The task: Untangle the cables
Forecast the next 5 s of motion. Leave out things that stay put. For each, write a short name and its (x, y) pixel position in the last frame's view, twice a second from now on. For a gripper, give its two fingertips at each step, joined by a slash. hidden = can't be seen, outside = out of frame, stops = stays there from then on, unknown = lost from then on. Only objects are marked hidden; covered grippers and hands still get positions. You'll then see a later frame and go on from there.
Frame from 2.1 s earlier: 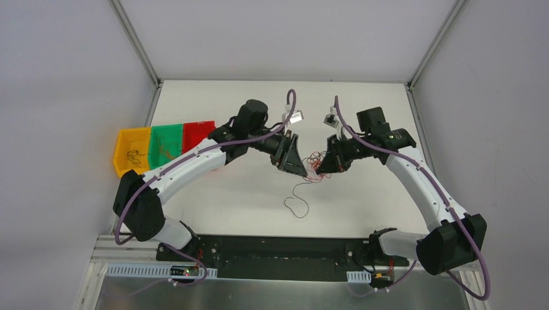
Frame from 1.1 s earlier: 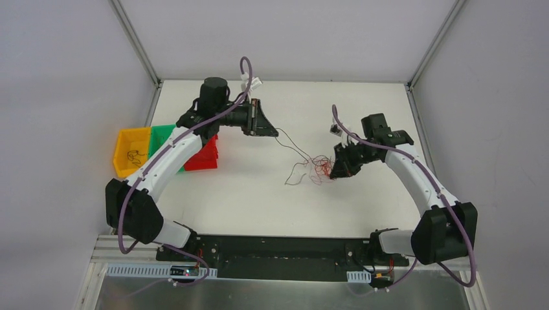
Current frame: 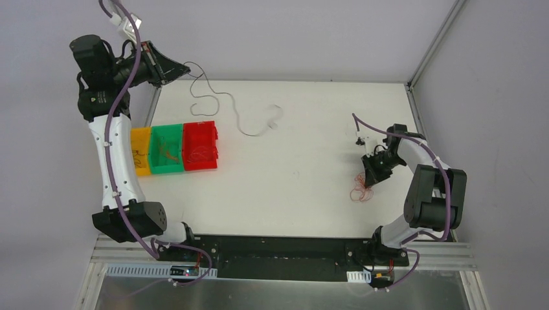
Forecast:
dark brown cable: (225, 105) (156, 99) (124, 113) (125, 133) (126, 139) (131, 147) (136, 153) stops
orange cable: (361, 187) (357, 182) (356, 178) (356, 176) (354, 176) (350, 172) (333, 164) (303, 159) (298, 172) (299, 180) (300, 177)
pink cable: (361, 187) (358, 182) (357, 178) (356, 176) (355, 176) (351, 172) (335, 164) (305, 160) (299, 173) (300, 181) (304, 180)
robot's left gripper: (189, 66)/(189, 66) (120, 54)/(120, 54) (92, 72)/(92, 72) (88, 91)/(89, 91) (93, 103)/(94, 103) (114, 124)/(115, 124) (122, 114)/(147, 117) (258, 141)/(265, 155) (281, 159)/(282, 178) (287, 167)/(285, 181) (289, 175)/(289, 176)
robot's right gripper: (366, 186)/(366, 186) (366, 184)/(366, 184) (366, 178)/(366, 178) (365, 177)/(365, 177) (364, 178)/(364, 178) (362, 178)/(362, 178) (341, 163)/(341, 163) (310, 161)/(310, 161) (303, 175)/(303, 175) (301, 181)/(301, 181) (302, 181)/(302, 180)

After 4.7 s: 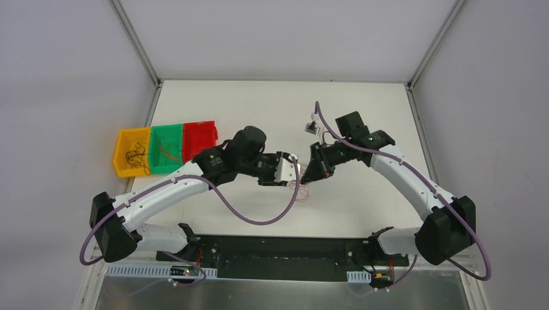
orange cable: (299, 183) (301, 171) (279, 143) (252, 123) (209, 119) (178, 130) (170, 138) (165, 141) (166, 146) stops
pink cable: (301, 184) (306, 177) (326, 174) (339, 172) (341, 173) (341, 173) (341, 173) (341, 173) (341, 173) (340, 173) (337, 178)
robot's left gripper: (289, 170)/(288, 180) (283, 159)/(284, 160) (275, 132)/(275, 133) (245, 99)/(246, 99) (196, 95)/(197, 95) (161, 108)/(161, 108) (160, 121)/(161, 120) (146, 118)/(146, 118) (158, 133)/(165, 133) (160, 127)/(177, 126) (182, 112)/(203, 119)
robot's right gripper: (301, 182)/(301, 182) (311, 177)/(313, 177) (334, 172)/(338, 171) (351, 173)/(351, 173) (354, 171)/(354, 171) (350, 164)/(350, 164) (348, 164)/(348, 164) (347, 164)/(347, 164) (344, 168)/(344, 168) (338, 175)/(348, 173) (340, 178)/(341, 178)

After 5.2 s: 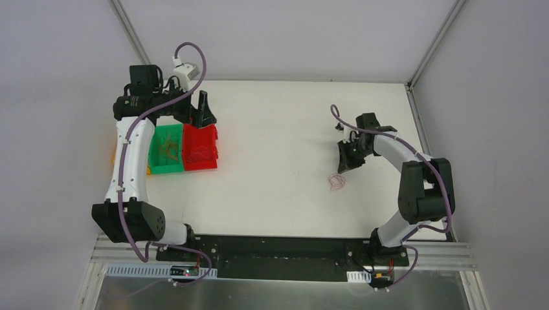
pink cable: (336, 182) (336, 182) (336, 183) (335, 180) (320, 164) (299, 161) (284, 155) (251, 138) (210, 127) (198, 141) (201, 152)
robot's left gripper: (197, 110)/(217, 119) (217, 120)/(234, 130) (229, 126)/(246, 138) (226, 125)/(245, 134) (235, 122)/(254, 123) (274, 155)/(289, 149) (276, 156)/(276, 155) (239, 130)/(240, 130) (193, 124)/(194, 124) (186, 134)/(193, 133) (184, 110)/(208, 108)
robot's right gripper: (339, 171)/(339, 171) (326, 172)/(336, 169) (327, 179)/(332, 173) (330, 179)/(330, 178) (318, 145)/(318, 145) (294, 144)/(294, 144) (294, 147)/(294, 147) (300, 135)/(316, 138) (303, 137)/(320, 141) (304, 140)/(321, 144) (333, 134)/(350, 142)

